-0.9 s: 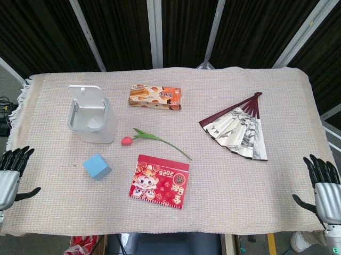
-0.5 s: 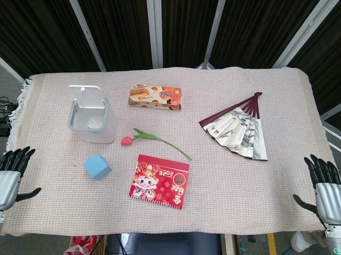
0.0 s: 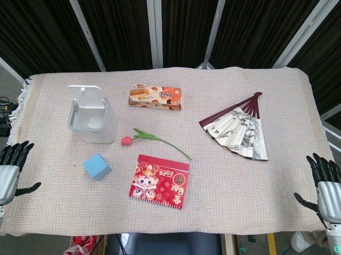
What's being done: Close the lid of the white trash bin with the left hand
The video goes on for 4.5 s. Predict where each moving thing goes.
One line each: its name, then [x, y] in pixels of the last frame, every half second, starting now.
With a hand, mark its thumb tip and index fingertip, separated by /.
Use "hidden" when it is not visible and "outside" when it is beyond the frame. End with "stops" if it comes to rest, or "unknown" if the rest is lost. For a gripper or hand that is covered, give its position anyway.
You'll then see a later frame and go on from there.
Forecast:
white trash bin lid: [88, 97] [88, 97] [88, 97] [88, 97] [87, 98] [87, 103] [89, 111] stops
left robot hand: [40, 183]/[33, 144] [40, 134]/[38, 105] [58, 107]/[59, 82] [74, 97]/[78, 78] [81, 98]/[86, 89] [80, 106]/[87, 99] [79, 120]/[86, 113] [80, 126]/[87, 120] [81, 126]/[88, 115] [85, 124]/[88, 96]

